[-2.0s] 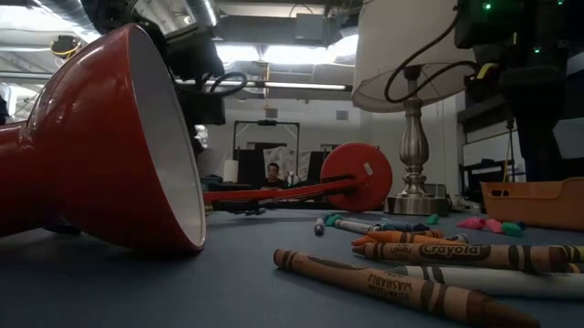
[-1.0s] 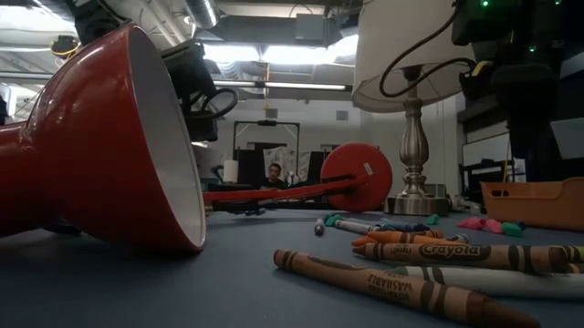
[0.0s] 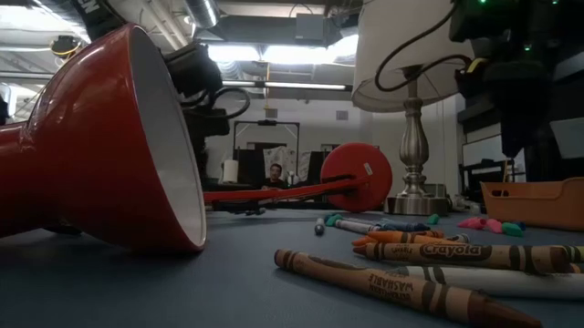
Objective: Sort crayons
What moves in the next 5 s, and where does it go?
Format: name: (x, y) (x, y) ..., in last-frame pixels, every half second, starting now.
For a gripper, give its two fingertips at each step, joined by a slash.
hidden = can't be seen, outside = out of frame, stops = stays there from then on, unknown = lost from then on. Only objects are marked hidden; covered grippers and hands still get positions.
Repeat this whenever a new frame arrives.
robot's left gripper: (216, 201)/(216, 201) (244, 159)/(245, 159) (190, 158)/(190, 158) (185, 159)/(185, 160) stops
robot's right gripper: (505, 155)/(509, 157) (505, 154)/(508, 157) (505, 154)/(508, 157) (484, 149)/(488, 153) (454, 137)/(458, 142) (449, 117)/(449, 126) (536, 119)/(518, 134) outside outside outside outside

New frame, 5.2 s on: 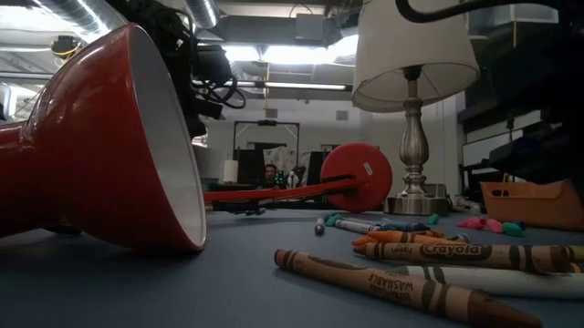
yellow crayon: (577, 253) (574, 217) (572, 180) (570, 159) hidden hidden hidden hidden hidden hidden hidden
robot's left gripper: (185, 158)/(187, 161) (188, 160)/(190, 162) (192, 160)/(193, 162) (196, 159)/(198, 161) (198, 159)/(199, 161) (198, 159)/(199, 161) (201, 162)/(202, 162) (177, 182)/(176, 181) (165, 202)/(163, 202) (161, 214)/(159, 214) (161, 215)/(161, 215)
robot's right gripper: outside outside outside outside outside outside outside outside outside outside (493, 150)/(483, 143)

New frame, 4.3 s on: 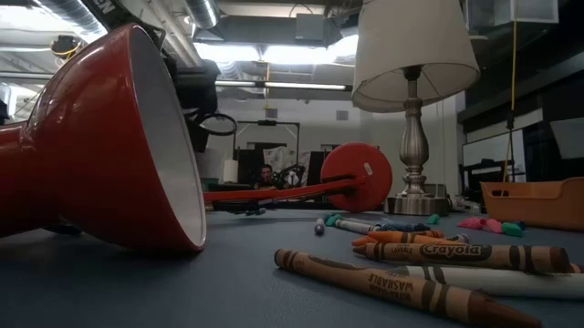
brown crayon: hidden hidden hidden hidden (302, 97) (308, 79) (312, 66) (318, 66) (326, 66) (391, 92) (498, 140)
robot's left gripper: (164, 209)/(162, 209) (161, 215)/(160, 215) (165, 212)/(165, 212) (206, 184)/(206, 184) (279, 129)/(279, 129) (312, 74)/(312, 73) (314, 68)/(314, 67) (313, 72)/(314, 72) (314, 74)/(314, 71) (305, 94)/(308, 90) (298, 103)/(302, 100)
robot's right gripper: outside (538, 146)/(524, 140) (459, 152)/(449, 146) (436, 142)/(430, 142) (361, 96)/(363, 103) (326, 72)/(327, 80) (311, 42)/(312, 51) (312, 44)/(312, 45) (314, 42)/(314, 43) (383, 82)/(383, 83) (483, 139)/(484, 139)

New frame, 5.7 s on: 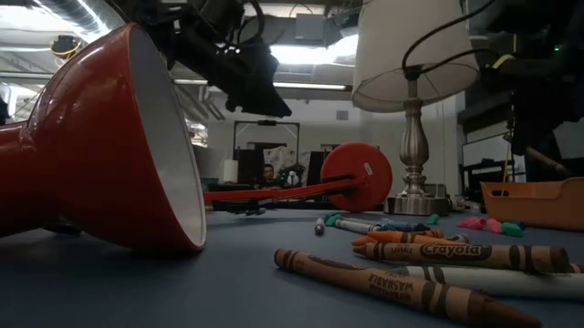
blue crayon: (259, 211) (259, 211) (259, 211) (259, 211) (259, 211) (263, 212) (283, 213) (315, 214) (326, 215) stops
dark gray crayon: (243, 210) (243, 210) (243, 210) (243, 210) (243, 210) (245, 210) (253, 210) (255, 207) (239, 164) (216, 140) hidden
robot's left gripper: (285, 116)/(289, 114) (264, 118)/(268, 116) (248, 162)/(253, 160) (240, 196)/(247, 195) (237, 204)/(245, 202) (236, 213)/(242, 212) (238, 213)/(239, 212) (240, 207)/(241, 207) (245, 159)/(246, 159) (157, 135)/(158, 135) (118, 130)/(119, 131)
robot's right gripper: (515, 153)/(516, 154) (513, 152)/(518, 155) (511, 151)/(517, 155) (511, 151)/(517, 155) (511, 151)/(517, 155) (511, 151)/(517, 155) (511, 151)/(517, 155) (510, 150)/(517, 155) (481, 136)/(486, 143) (444, 117)/(445, 126) (392, 135)/(392, 141)

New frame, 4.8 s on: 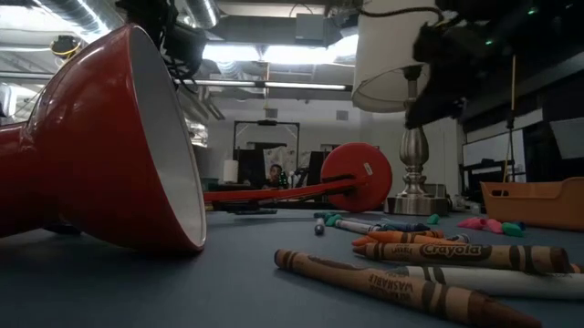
dark blue crayon: (255, 211) (255, 211) (255, 211) (255, 211) (255, 211) (255, 211) (255, 211) (255, 211) (257, 211) (257, 206) (229, 173)
robot's left gripper: (118, 131)/(119, 131) (118, 130)/(120, 131) (127, 131)/(133, 134) (175, 134)/(180, 134) (219, 119)/(224, 118) (248, 111)/(253, 109) (253, 181)/(258, 180) (246, 210)/(250, 211) (246, 217)/(248, 218) (246, 209)/(247, 209) (236, 169)/(237, 169)
robot's right gripper: (404, 121)/(404, 128) (393, 154)/(393, 158) (380, 150)/(381, 154) stops

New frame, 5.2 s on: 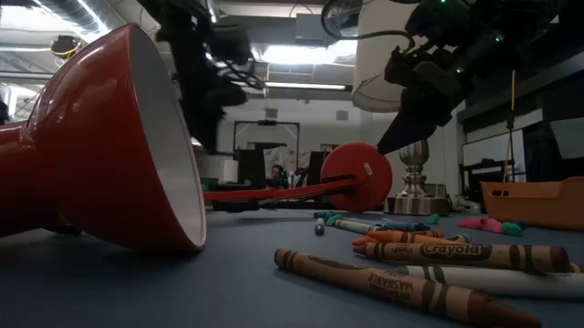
robot's left gripper: (209, 152)/(210, 152) (133, 137)/(134, 137) (121, 136)/(122, 136) (119, 136)/(124, 138) (153, 140)/(161, 142) (192, 135)/(199, 135) (216, 129)/(223, 128) (255, 145)/(262, 142) (254, 153)/(262, 151) (235, 169)/(243, 169) (224, 206)/(232, 208)
robot's right gripper: (379, 148)/(379, 152) (379, 148)/(379, 152) (379, 148)/(379, 152) (379, 148)/(379, 152) (379, 148)/(379, 152) (379, 148)/(379, 152) (377, 148)/(378, 152) (363, 134)/(366, 139) stops

